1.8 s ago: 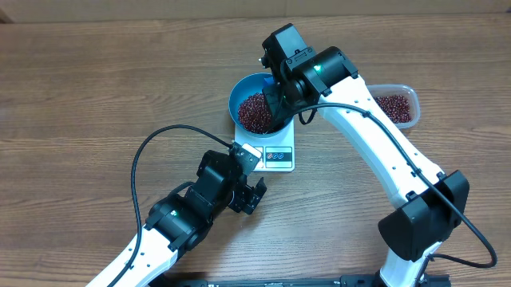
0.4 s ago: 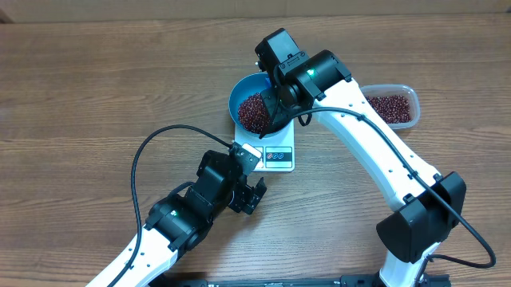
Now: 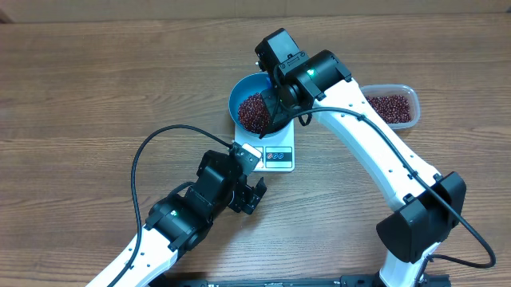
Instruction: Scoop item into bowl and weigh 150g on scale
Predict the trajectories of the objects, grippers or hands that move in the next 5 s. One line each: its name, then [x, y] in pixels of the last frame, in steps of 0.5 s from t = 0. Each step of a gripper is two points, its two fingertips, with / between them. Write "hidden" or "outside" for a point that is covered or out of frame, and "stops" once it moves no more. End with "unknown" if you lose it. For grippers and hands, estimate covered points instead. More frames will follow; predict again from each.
blue plastic scoop: [274, 92] [274, 92] [274, 92] hidden hidden hidden hidden hidden [262, 106] [294, 79] [360, 55]
robot's right gripper: [284, 103]/[284, 103] [284, 103]/[284, 103] [284, 103]/[284, 103] [286, 102]/[286, 102] [287, 102]/[287, 102] [287, 102]/[287, 102] [287, 102]/[287, 102] [283, 106]/[283, 106] [270, 114]/[270, 114] [291, 90]/[291, 90] [365, 60]/[366, 60]

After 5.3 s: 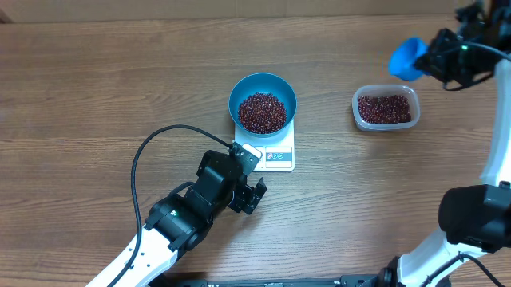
blue plastic scoop: [411, 60] [406, 78] [400, 90] [395, 94] [399, 102] [397, 101] [389, 102] [386, 110] [384, 118] stops
robot's right gripper: [417, 65]/[417, 65] [416, 80]/[416, 80] [404, 92]/[404, 92] [398, 92]/[398, 92] [401, 92]/[405, 96] [403, 94]/[403, 94] [397, 93]/[397, 93] [380, 95]/[398, 114] [376, 105]/[400, 130] [394, 104]/[427, 128] [404, 83]/[450, 105]

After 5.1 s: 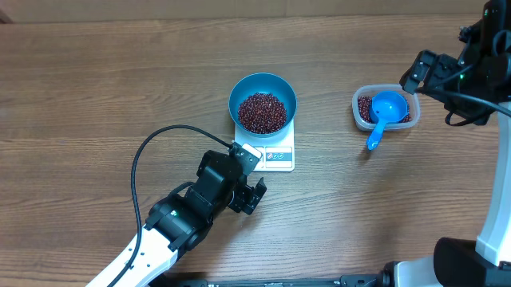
robot's left gripper: [226, 158]/[260, 181] [226, 158]/[260, 181] [226, 158]/[260, 181] [226, 158]/[260, 181] [223, 164]/[256, 187] [212, 152]/[249, 167] [217, 144]/[254, 157] [220, 134]/[258, 148] [221, 134]/[258, 147] [221, 161]/[256, 175] [221, 161]/[256, 175]

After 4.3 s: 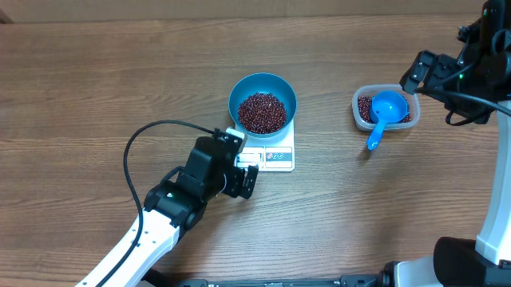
robot's left gripper: [221, 154]/[257, 168] [221, 161]/[256, 175] [215, 148]/[252, 165] [158, 109]/[206, 123] [136, 139]/[185, 148] [140, 155]/[185, 162] [147, 164]/[190, 173] [141, 165]/[184, 170] stops
robot's right gripper: [405, 84]/[451, 104] [405, 84]/[451, 104] [405, 83]/[451, 104] [405, 84]/[451, 104] [405, 84]/[451, 104] [405, 84]/[451, 104] [405, 83]/[451, 104] [405, 83]/[451, 104] [405, 84]/[451, 104] [405, 83]/[451, 104] [411, 62]/[458, 81]

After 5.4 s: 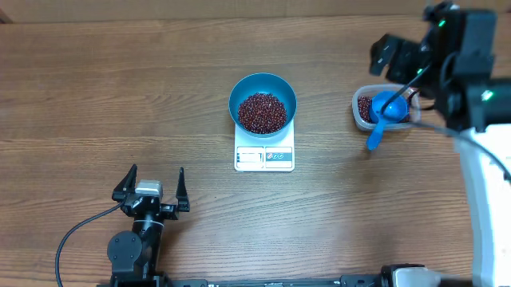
robot's right gripper: [373, 52]/[417, 64] [371, 88]/[414, 93] [377, 144]/[418, 140] [379, 155]/[417, 159] [373, 159]/[415, 159] [365, 162]/[409, 156] stops

